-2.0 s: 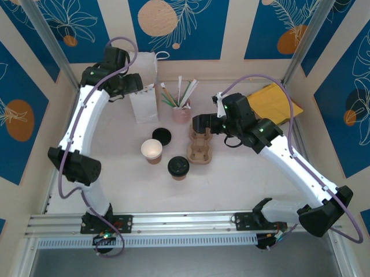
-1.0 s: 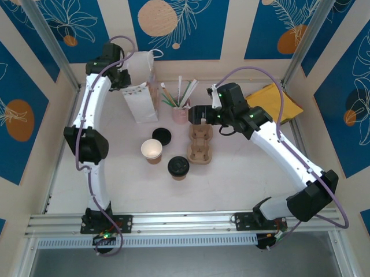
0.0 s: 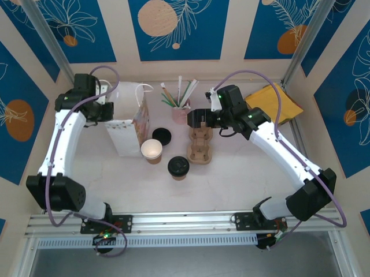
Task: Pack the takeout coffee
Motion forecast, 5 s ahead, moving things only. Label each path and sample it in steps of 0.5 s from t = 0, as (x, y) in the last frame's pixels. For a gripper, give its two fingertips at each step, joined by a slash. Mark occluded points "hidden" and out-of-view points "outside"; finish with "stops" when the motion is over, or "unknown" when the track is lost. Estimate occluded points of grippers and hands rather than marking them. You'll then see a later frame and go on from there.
robot's left gripper: (109, 116)/(109, 116) (104, 123)/(114, 123) (93, 124)/(116, 119) (109, 114)/(133, 112) (164, 123)/(187, 126) (191, 133)/(211, 136) (197, 143)/(208, 144) (196, 141)/(206, 142) (197, 141)/(205, 142) (194, 141)/(203, 142) (193, 140)/(201, 141)
robot's right gripper: (190, 119)/(209, 118) (192, 120)/(210, 118) (193, 121)/(212, 120) (197, 127)/(216, 126) (217, 141)/(237, 143) (231, 154)/(250, 161) (232, 155)/(251, 162) (232, 155)/(251, 162) stops

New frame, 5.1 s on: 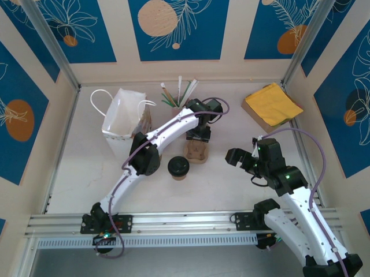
brown pulp cup carrier: (198, 141) (197, 142) (197, 143) (199, 146) (199, 147) (199, 147) (199, 147) (200, 145) (201, 137) (203, 129) (184, 116)
robot's left gripper: (192, 139)/(201, 141) (192, 139)/(201, 141) (192, 142)/(199, 143) (194, 147)/(201, 148) (193, 148)/(202, 150) (193, 146)/(202, 148) (193, 147)/(201, 149) (195, 147)/(200, 148) (195, 143)/(201, 144) (199, 131)/(205, 131) (193, 113)/(200, 113)
robot's right gripper: (230, 155)/(248, 162) (230, 155)/(248, 163) (230, 155)/(248, 162) (229, 155)/(247, 162) (229, 156)/(247, 163) (229, 156)/(247, 163) (229, 156)/(247, 163) (229, 156)/(247, 163) (223, 156)/(240, 163) (224, 153)/(240, 160) (223, 147)/(240, 153)

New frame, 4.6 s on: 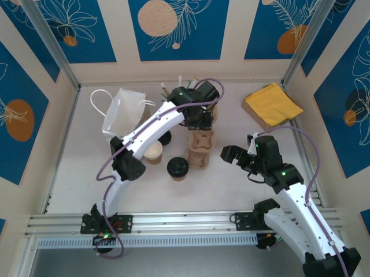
white paper bag with handles: (127, 126) (127, 126) (127, 126) (127, 126) (127, 126) (127, 126) (127, 129) (125, 132) (125, 133) stops
brown pulp cup carrier: (203, 128) (179, 113) (154, 99) (129, 85) (127, 95) (125, 104) (123, 111) (124, 116) (124, 119) stops
robot's left gripper: (199, 127)/(206, 127) (189, 108)/(196, 109) (154, 90)/(162, 91) (124, 88)/(132, 89) (111, 95)/(119, 95) (119, 103)/(126, 104) (118, 114)/(125, 115) (120, 119)/(126, 120) (121, 126)/(127, 126) stops
robot's right gripper: (224, 152)/(240, 159) (222, 146)/(238, 152) (211, 144)/(228, 148) (207, 142)/(225, 145) (205, 140)/(223, 143) stops

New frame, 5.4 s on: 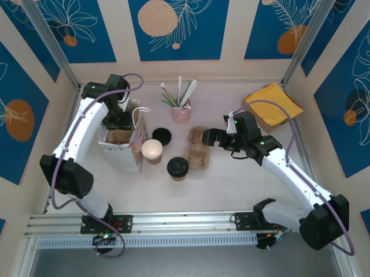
brown pulp cup carrier: (123, 123) (122, 126) (121, 128) (121, 130) (122, 132) stops
robot's left gripper: (120, 129)/(126, 129) (119, 133)/(125, 133) (119, 136)/(125, 136) (120, 138)/(126, 138) (121, 142)/(127, 142) (122, 146)/(128, 146) (123, 147)/(129, 147) (121, 147)/(131, 148) stops

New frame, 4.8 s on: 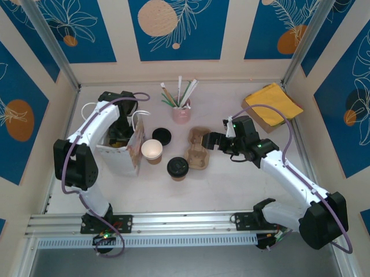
robot's left gripper: (119, 146)/(131, 147) (119, 144)/(132, 144) (119, 143)/(132, 143) (119, 143)/(133, 143) (124, 143)/(132, 142) (131, 143)/(131, 143) (133, 144)/(133, 144) (134, 142)/(134, 142) (133, 141)/(133, 141) stops

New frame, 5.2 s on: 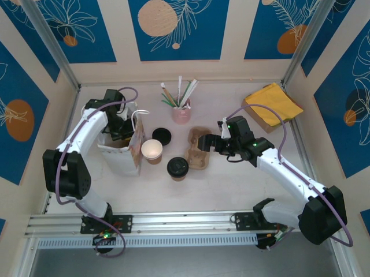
robot's left gripper: (133, 137)/(133, 137) (132, 137)/(132, 137) (132, 141)/(132, 141) (132, 144)/(132, 144) (131, 144)/(131, 144) (131, 145)/(131, 145) (132, 145)/(132, 145) (132, 145)/(132, 145) (132, 147)/(132, 147) (132, 148)/(132, 148) (132, 150)/(132, 150)

